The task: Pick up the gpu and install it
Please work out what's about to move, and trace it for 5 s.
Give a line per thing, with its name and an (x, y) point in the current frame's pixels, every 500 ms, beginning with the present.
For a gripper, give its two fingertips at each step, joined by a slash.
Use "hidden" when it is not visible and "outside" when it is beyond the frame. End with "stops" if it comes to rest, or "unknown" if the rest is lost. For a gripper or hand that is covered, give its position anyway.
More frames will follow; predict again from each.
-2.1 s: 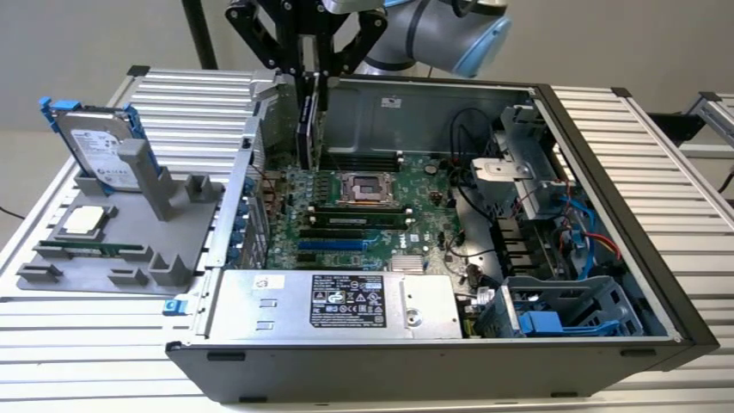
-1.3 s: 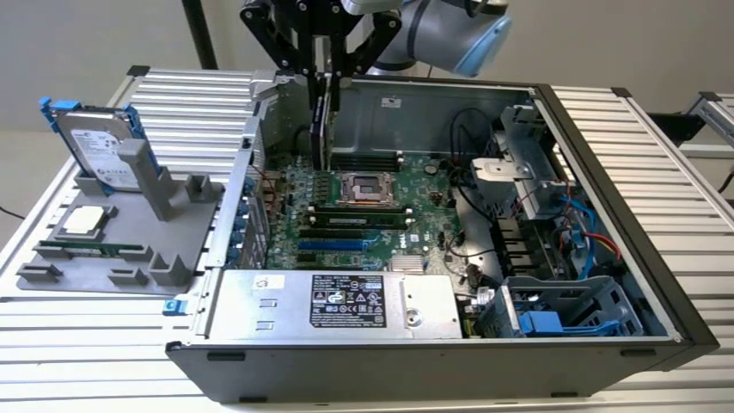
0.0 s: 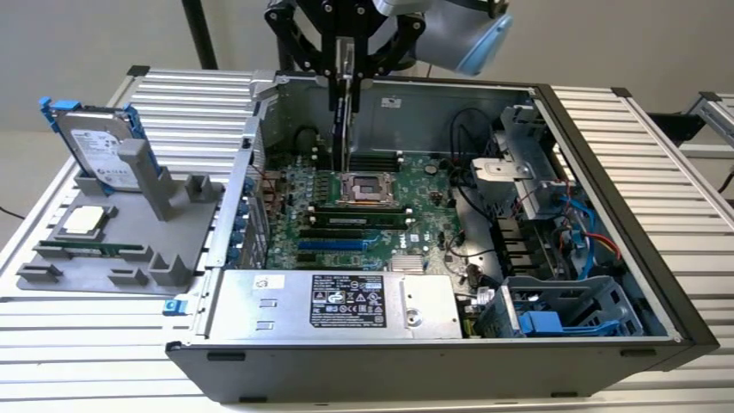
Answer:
graphics card: (343, 110) (350, 110) (356, 110) (360, 110) (364, 110) (365, 110) stops
gripper: (342, 108)/(342, 108) (349, 109)/(349, 109) (355, 109)/(355, 109) (360, 109)/(360, 109) (362, 109)/(362, 109) (363, 109)/(363, 109) stops

